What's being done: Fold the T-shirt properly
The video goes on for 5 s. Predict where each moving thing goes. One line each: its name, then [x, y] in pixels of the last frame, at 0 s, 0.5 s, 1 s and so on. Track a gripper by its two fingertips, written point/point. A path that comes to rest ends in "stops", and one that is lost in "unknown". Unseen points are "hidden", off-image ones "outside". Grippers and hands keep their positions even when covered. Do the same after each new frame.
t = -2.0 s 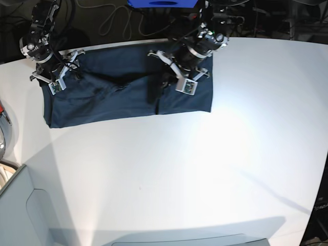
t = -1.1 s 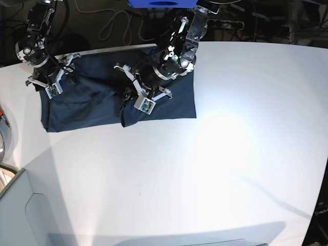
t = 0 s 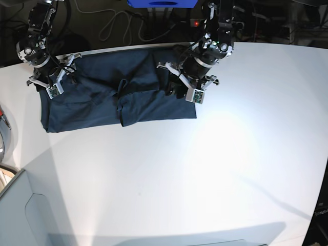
dark navy T-shirt: [121, 88] [121, 88] [121, 88] [121, 88] [120, 88] [118, 89] [120, 91] [128, 91] [136, 90] [143, 90] [147, 89]
robot's left gripper: [184, 101]/[175, 99] [131, 84]/[123, 79] [157, 100]/[149, 95] [235, 105]/[227, 105] [227, 94]/[220, 96] [209, 101]/[202, 102] [191, 108]/[184, 108] [190, 108]/[183, 108] [191, 107]/[184, 107] [194, 106]/[187, 106] [234, 97]/[227, 99]
robot's right gripper: [70, 88]/[54, 95] [70, 88]/[54, 94] [58, 102]/[39, 106] [50, 105]/[29, 106] [51, 102]/[33, 102] [47, 104]/[46, 104] [49, 116]/[47, 116] [129, 114]/[128, 115] [168, 101]/[167, 102] [176, 103]/[175, 104] [181, 95]/[170, 111]

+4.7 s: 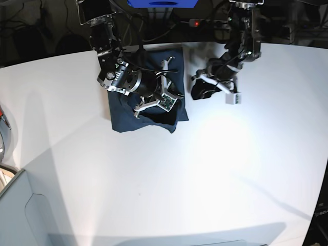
robot's left gripper: [209, 101]/[202, 102] [240, 98]/[233, 100] [240, 98]/[233, 100] [240, 98]/[233, 100] [241, 99]/[234, 101] [240, 99]/[234, 101] [241, 103]/[234, 105] [210, 123]/[195, 123] [201, 124]/[187, 124] [195, 124]/[184, 125] [195, 122]/[194, 122]
robot's right gripper: [175, 103]/[174, 105] [181, 99]/[166, 118] [157, 92]/[140, 110] [151, 96]/[148, 99] [169, 78]/[168, 80] [179, 71]/[179, 72] [185, 57]/[177, 76] [151, 92]/[137, 108] [150, 89]/[136, 105] [149, 89]/[135, 105] [140, 92]/[126, 108]

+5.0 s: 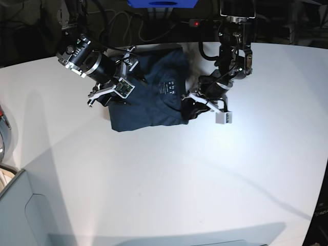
dark navy T-shirt: [146, 89] [148, 89] [151, 90] [150, 89] [150, 89] [141, 94] [134, 97] [126, 97] [128, 99] stops
robot's left gripper: [195, 122]/[194, 122] [200, 119]/[197, 120] [210, 103]/[201, 105] [204, 99]/[189, 102] [193, 92]/[185, 94] [177, 102]/[175, 102] [157, 132]/[155, 130] [126, 132]/[126, 129] [130, 158]/[129, 142] [161, 185]/[154, 170] [255, 146]/[241, 138]
robot's right gripper: [140, 92]/[126, 108] [140, 90]/[126, 105] [140, 91]/[126, 106] [140, 91]/[126, 106] [140, 91]/[126, 106] [132, 96]/[117, 110] [89, 116]/[70, 123] [77, 114]/[59, 119] [79, 113]/[60, 118] [85, 111]/[84, 111] [100, 97]/[99, 97]

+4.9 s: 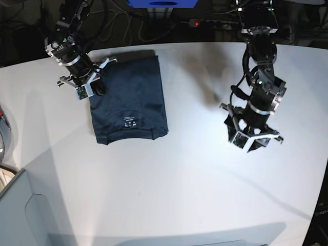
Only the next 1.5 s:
robot's left gripper: [252, 158]/[237, 150] [283, 122]/[268, 119] [295, 90]/[280, 90] [278, 24]/[278, 24]
robot's right gripper: [97, 97]/[96, 98] [96, 100]/[95, 100] [81, 95]/[80, 95] [74, 44]/[73, 44]

